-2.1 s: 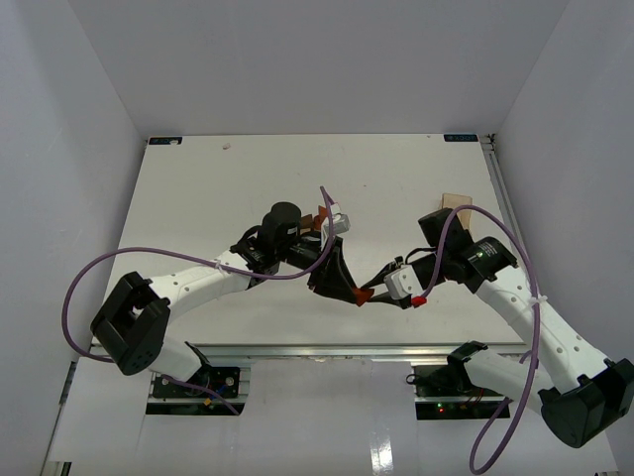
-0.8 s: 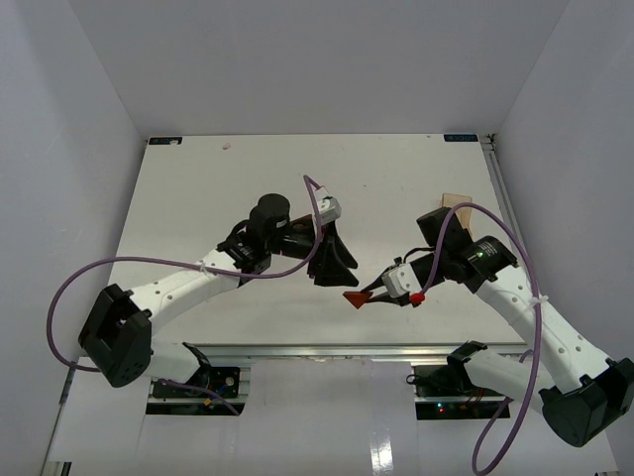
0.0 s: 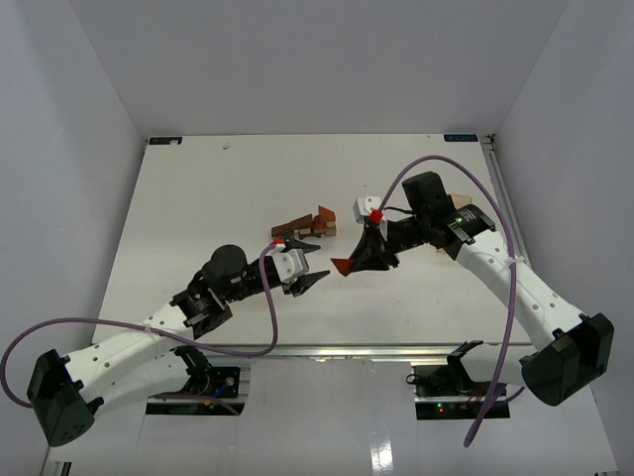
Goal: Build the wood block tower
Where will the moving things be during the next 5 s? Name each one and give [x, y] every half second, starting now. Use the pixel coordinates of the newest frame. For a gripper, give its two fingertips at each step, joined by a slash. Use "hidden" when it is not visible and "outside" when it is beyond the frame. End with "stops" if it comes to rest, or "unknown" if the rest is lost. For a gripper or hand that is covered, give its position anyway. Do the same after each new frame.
reddish-brown wooden wedge block: [343, 266] [347, 251] [347, 248] [348, 247] [349, 248] [350, 256] [350, 268] [348, 267] [336, 254] [323, 234] [315, 217]
robot's left gripper: [321, 247]/[330, 271] [331, 246]/[338, 270] [339, 236]/[346, 258] [347, 238]/[353, 256] [349, 239]/[354, 254] [340, 244]/[345, 259] [348, 269]/[350, 284] [348, 262]/[350, 276] [344, 257]/[346, 272] [315, 223]/[319, 234] [313, 211]/[316, 221]
robot's right gripper: [349, 268]/[348, 262] [353, 254]/[353, 249] [350, 249]/[351, 245] [350, 248]/[351, 244] [352, 253]/[354, 238] [377, 254]/[380, 223] [378, 281]/[371, 238] [358, 288]/[349, 254] [355, 280]/[349, 248] [356, 267]/[352, 236] [357, 264]/[353, 233]

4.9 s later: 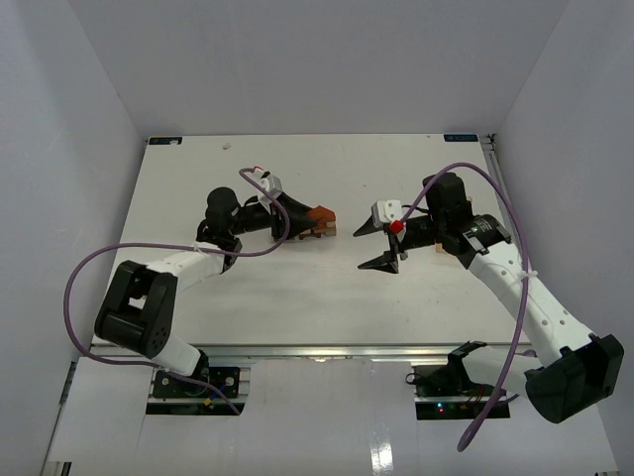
reddish-brown wooden wedge block: [316, 215] [313, 221] [313, 228] [314, 229] [314, 229] [314, 229] [312, 226] [308, 210] stops
robot's left gripper: [314, 212]/[317, 223] [312, 218]/[314, 229] [313, 225]/[314, 236] [314, 227]/[315, 239] [314, 227]/[315, 238] [314, 226]/[315, 238] [310, 214]/[314, 243] [273, 200]/[292, 228] [254, 220]/[279, 242] stops
robot's right gripper: [357, 265]/[353, 235] [348, 258]/[343, 226] [329, 236]/[324, 202] [318, 239]/[313, 212] [317, 235]/[314, 213] [316, 233]/[314, 218] [314, 230]/[312, 219] [310, 211]/[309, 200] stops

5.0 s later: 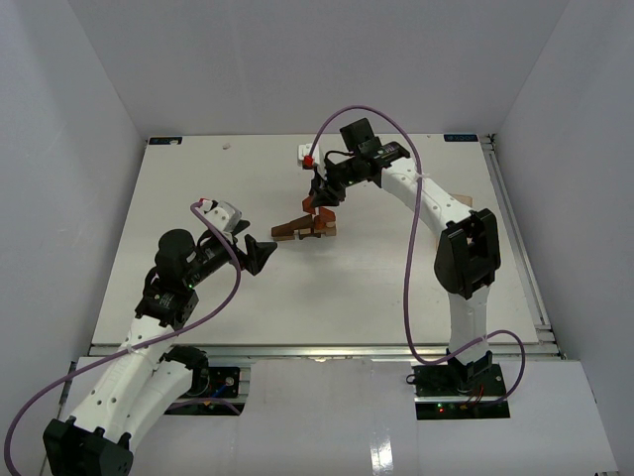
reddish-brown wooden wedge block: [309, 205] [309, 208] [309, 208] [309, 209] [310, 209] [310, 209] [308, 208] [330, 249] [341, 262] [342, 260] [352, 241]
robot's left gripper: [250, 222]/[276, 242] [250, 222]/[276, 242] [249, 222]/[275, 242] [249, 222]/[275, 242] [249, 222]/[275, 242] [249, 222]/[275, 242] [254, 224]/[279, 244] [288, 241]/[299, 271] [320, 249]/[327, 277] [327, 246]/[335, 272] [314, 243]/[325, 270]
robot's right gripper: [310, 205]/[309, 196] [309, 208]/[309, 199] [309, 209]/[309, 199] [310, 208]/[310, 199] [310, 209]/[310, 200] [309, 209]/[309, 200] [303, 210]/[302, 200] [335, 246]/[333, 234] [346, 261]/[343, 249] [346, 262]/[343, 250] [355, 243]/[355, 232]

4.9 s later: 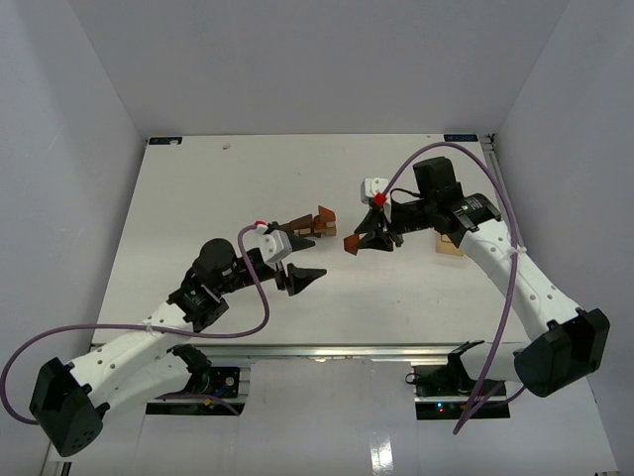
reddish-brown wooden wedge block: [352, 244] [351, 225] [348, 222] [345, 226] stops
robot's left gripper: [316, 243]/[327, 270] [289, 251]/[306, 275] [276, 249]/[296, 275] [275, 248]/[295, 273] [274, 248]/[294, 273] stops
robot's right gripper: [354, 245]/[354, 233] [354, 221]/[355, 212] [348, 224]/[349, 215] [341, 225]/[341, 216] [341, 226]/[341, 216] [342, 227]/[342, 213] [350, 223]/[351, 213] [351, 225]/[351, 218] [348, 223]/[348, 216] stops

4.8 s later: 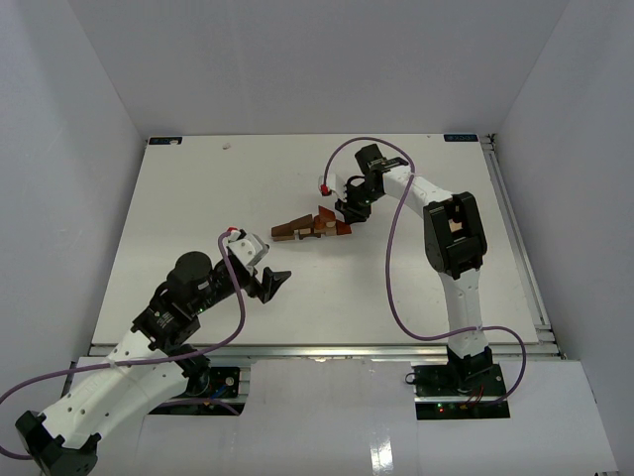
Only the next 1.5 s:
robot's left gripper: [270, 246]/[291, 271] [270, 246]/[291, 271] [269, 245]/[292, 272] [285, 251]/[306, 271]
robot's right gripper: [346, 224]/[346, 217] [345, 224]/[345, 218] [366, 216]/[368, 208] [387, 249]/[405, 221]

